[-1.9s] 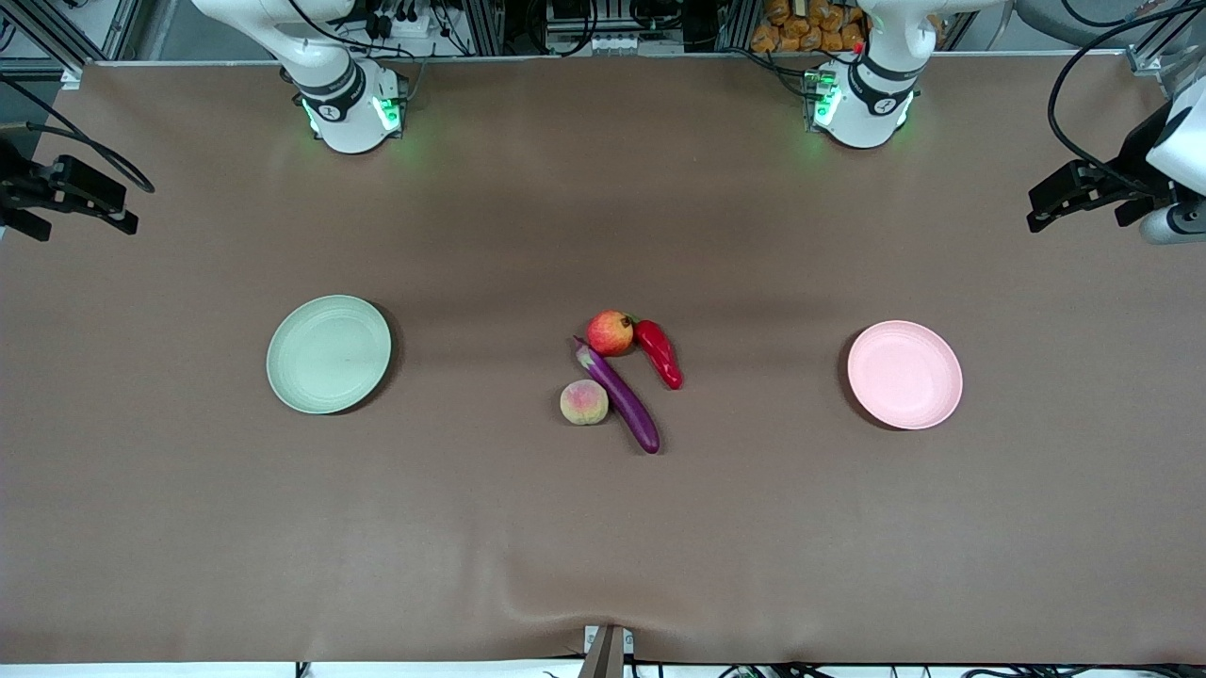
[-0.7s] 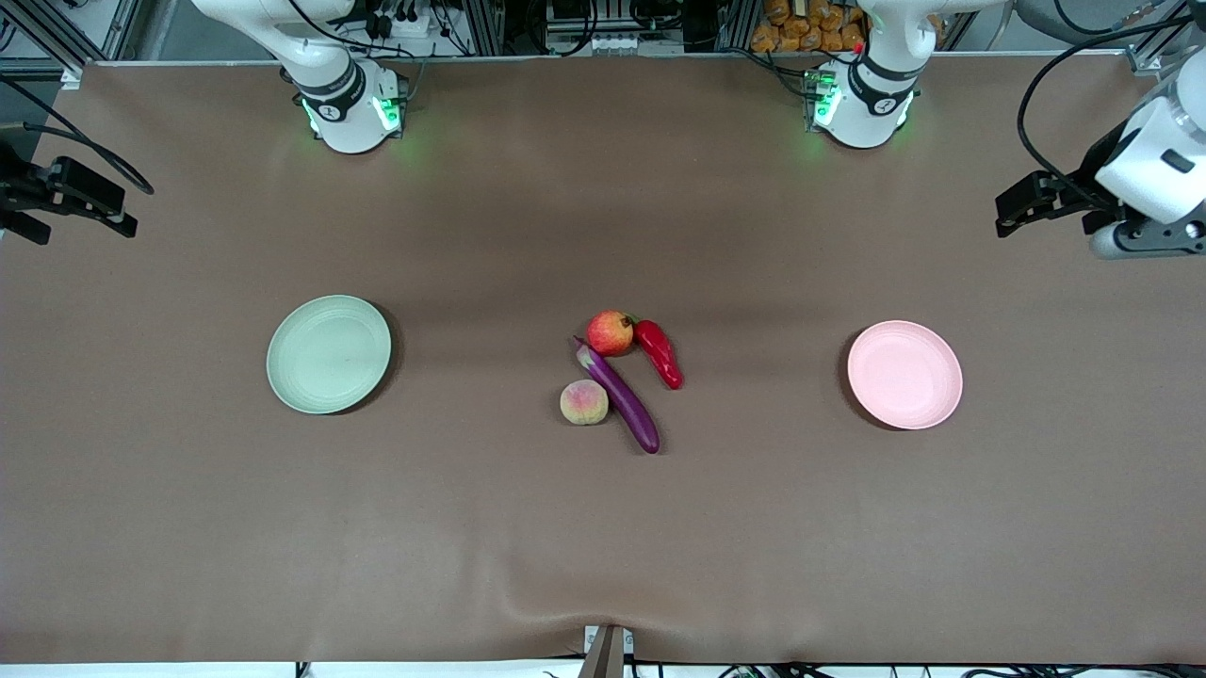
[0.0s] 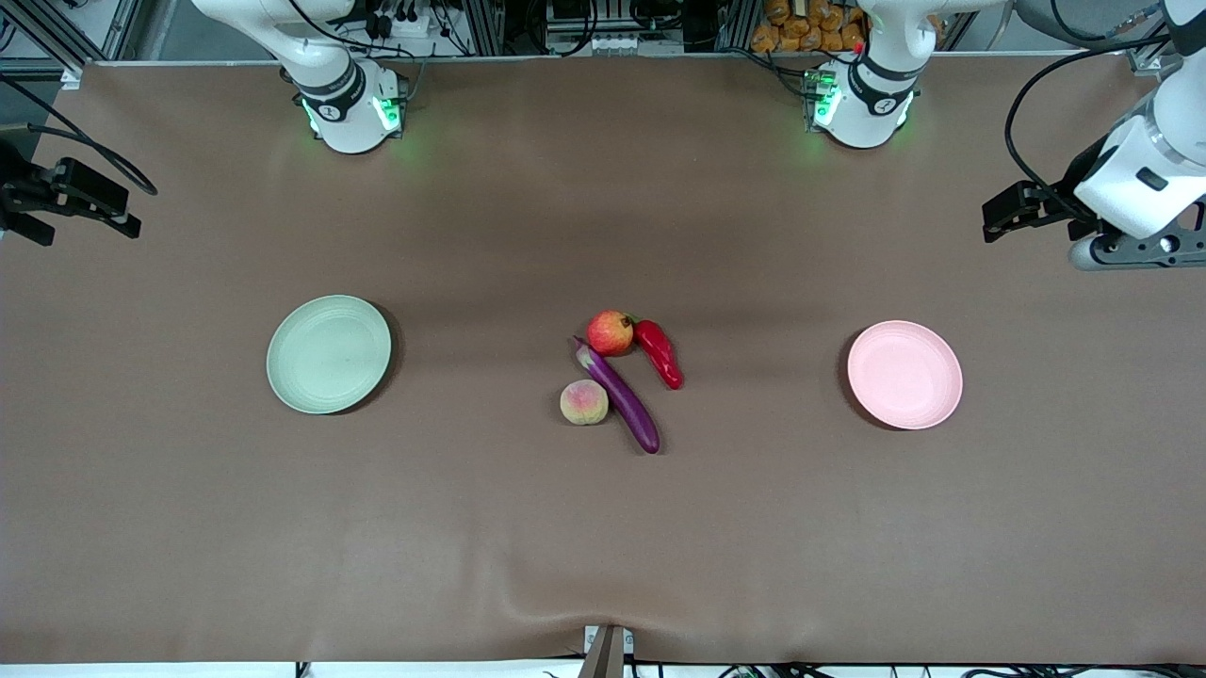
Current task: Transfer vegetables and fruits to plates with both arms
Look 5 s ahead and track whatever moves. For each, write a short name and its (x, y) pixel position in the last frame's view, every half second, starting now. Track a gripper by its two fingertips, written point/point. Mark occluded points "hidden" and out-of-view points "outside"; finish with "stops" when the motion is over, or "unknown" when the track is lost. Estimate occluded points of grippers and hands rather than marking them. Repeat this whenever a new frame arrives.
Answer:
red chili pepper: (660, 352) (660, 352) (660, 352) (662, 353) (677, 355) (693, 358) (720, 361) (797, 365) (873, 370) (931, 373) (931, 373)
robot's left gripper: (989, 236)/(1067, 233) (951, 249)/(1025, 241) (786, 329)/(845, 315) (672, 343)/(719, 321) (649, 354)/(688, 331) (653, 351)/(671, 340) (739, 377)/(756, 368) (913, 377)/(931, 373) (927, 368)/(947, 364) (981, 385)/(1039, 374) (1045, 350)/(1118, 336)
robot's right gripper: (58, 239)/(137, 231) (57, 240)/(137, 232) (60, 240)/(139, 233) (66, 235)/(144, 227) (74, 231)/(150, 223) stops

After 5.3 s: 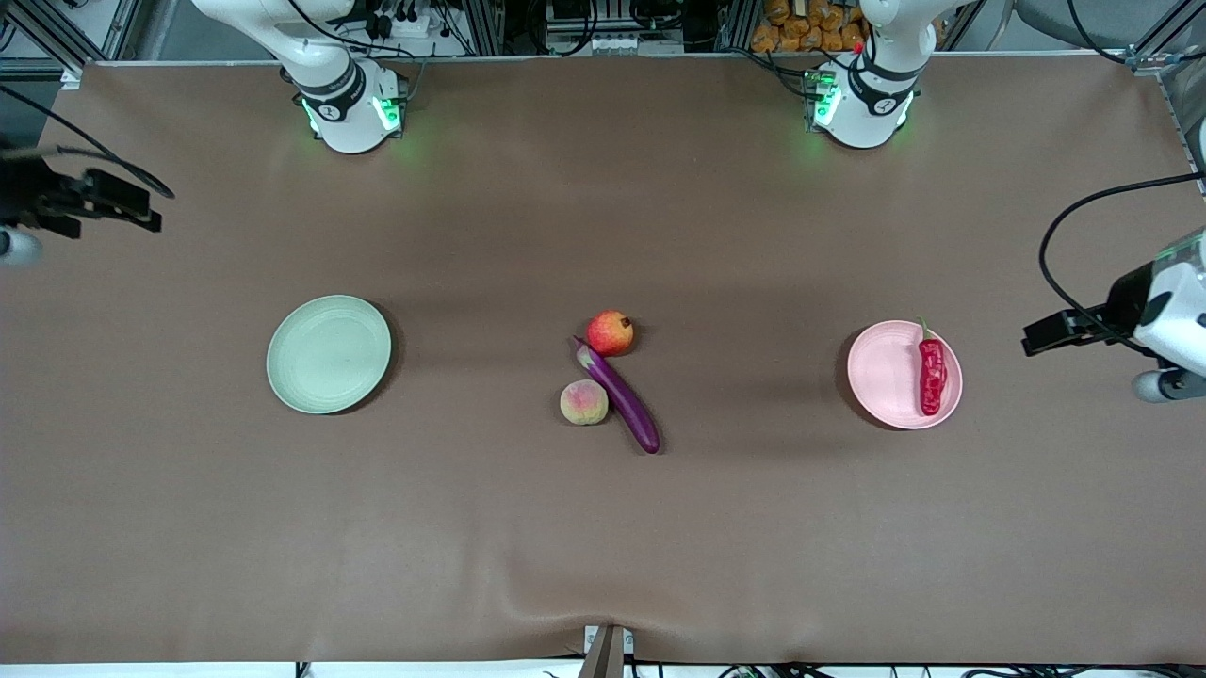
purple eggplant: (620, 395) (620, 395) (620, 395) (620, 395) (620, 395) (619, 395) (617, 399) (691, 387) (827, 360) (882, 355) (893, 362)
robot's left gripper: (1030, 349)/(1103, 337) (886, 383)/(951, 371) (729, 404)/(779, 375) (653, 398)/(695, 365) (623, 414)/(661, 384) (622, 431)/(654, 405) (629, 433)/(645, 421) (669, 415)/(687, 403) (839, 396)/(861, 390) (918, 385)/(940, 380) (891, 396)/(913, 392)
robot's right gripper: (85, 231)/(159, 224) (160, 312)/(227, 304) (322, 384)/(375, 399) (444, 409)/(486, 438) (490, 417)/(530, 446) (477, 422)/(517, 452) (479, 421)/(518, 451) (484, 418)/(524, 448) (536, 396)/(574, 425) (562, 404)/(605, 426) (561, 402)/(605, 421)

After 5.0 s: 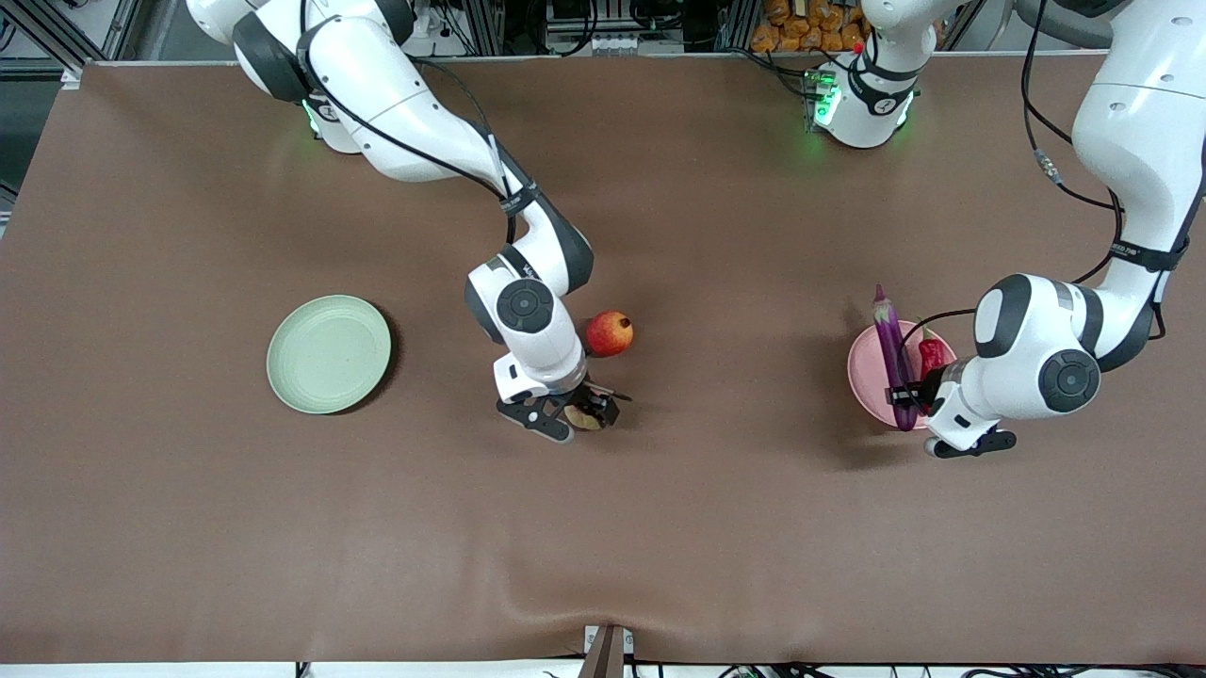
pale pink-yellow peach: (588, 407) (580, 411) (490, 416) (374, 379) (331, 344) (326, 331) (329, 323) (330, 320) hidden (330, 320) (330, 320)
robot's left gripper: (891, 395)/(913, 392) (898, 407)/(948, 399) (964, 383)/(1031, 372) (1015, 342)/(1091, 327) (1018, 267)/(1097, 248) (1009, 239)/(1085, 221) (1017, 234)/(1090, 218) stops
robot's right gripper: (560, 403)/(604, 422) (564, 401)/(602, 418) (471, 405)/(512, 424) (341, 370)/(387, 384) (298, 333)/(341, 342) (301, 323)/(341, 331) (305, 317)/(347, 325) (313, 326)/(362, 338) (445, 337)/(488, 365) (551, 337)/(574, 382) (589, 314)/(607, 359)

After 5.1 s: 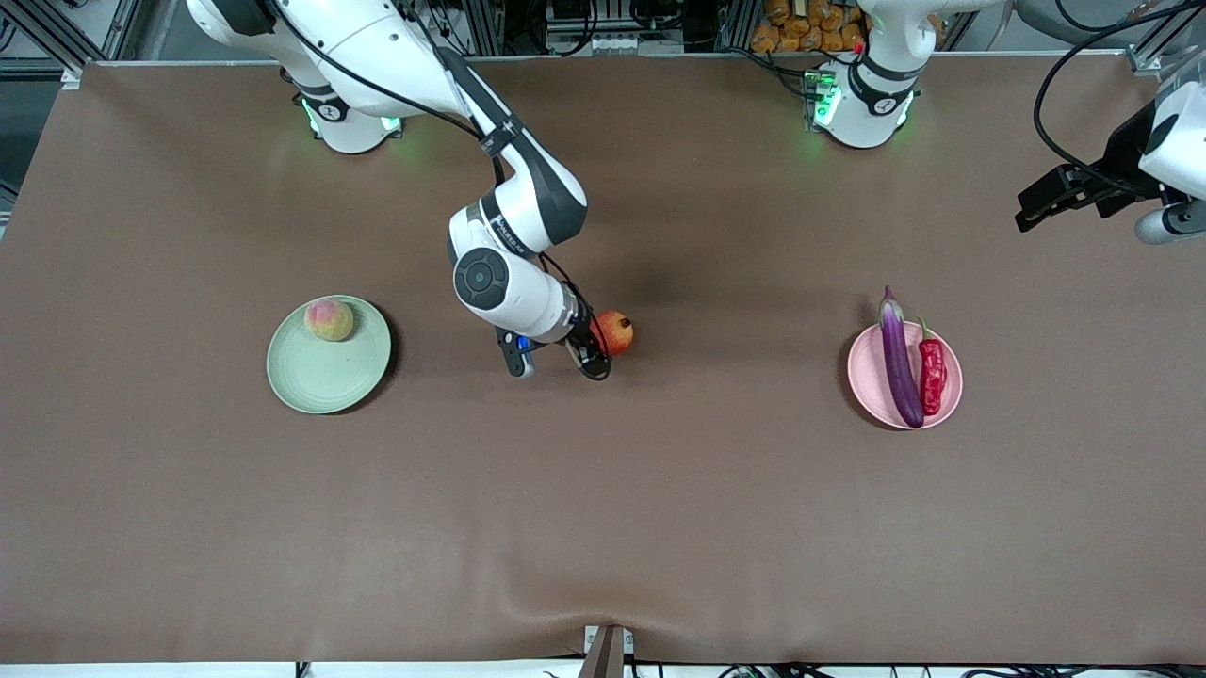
red pomegranate: (609, 333) (609, 333) (609, 333) (565, 343) (445, 363) (356, 371) (340, 369) stops
robot's right gripper: (589, 313)/(607, 358) (596, 307)/(615, 350) (596, 311)/(617, 349) (566, 328)/(587, 363) (419, 358)/(452, 388) (325, 363)/(362, 385) (319, 357)/(355, 375) (302, 362)/(348, 384) (269, 367)/(322, 392) (216, 344)/(279, 361) (115, 300)/(185, 314)

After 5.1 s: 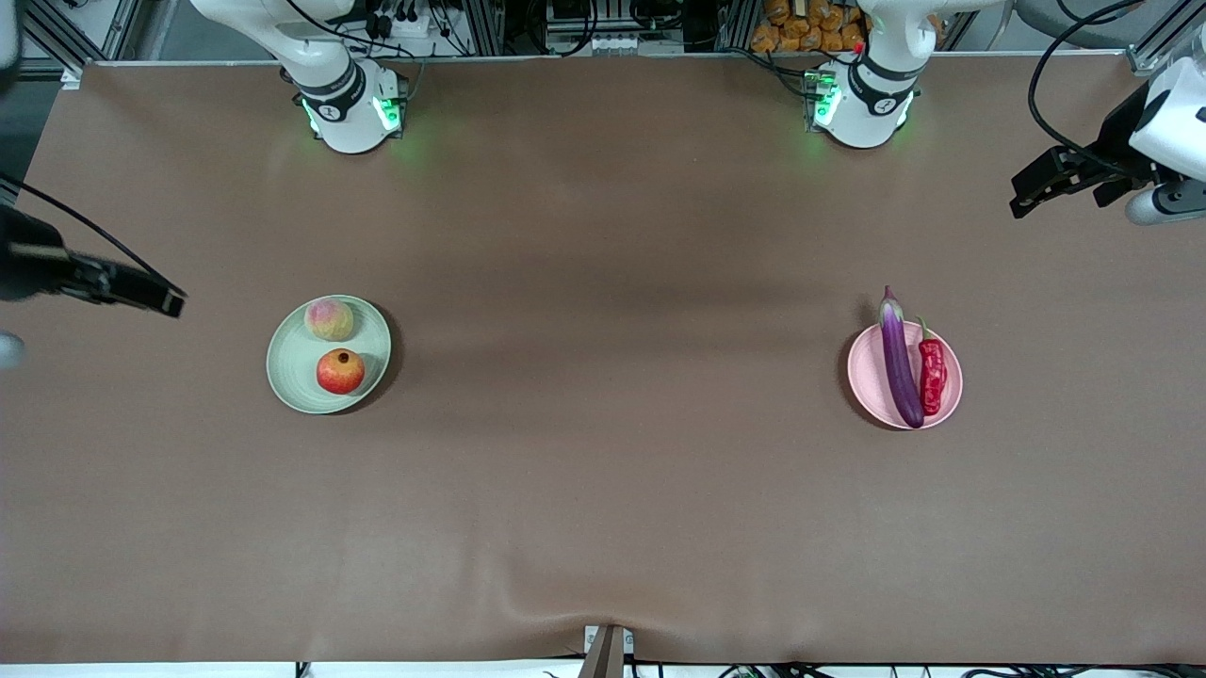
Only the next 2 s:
robot's left gripper: (1017, 212)/(1094, 201) (1022, 206)/(1099, 195) (1023, 199)/(1100, 187) (1018, 198)/(1096, 187) (1026, 183)/(1107, 174)
robot's right gripper: (107, 296)/(178, 307) (62, 245)/(143, 248) (79, 218)/(156, 221) (75, 228)/(150, 233) (65, 229)/(145, 225)

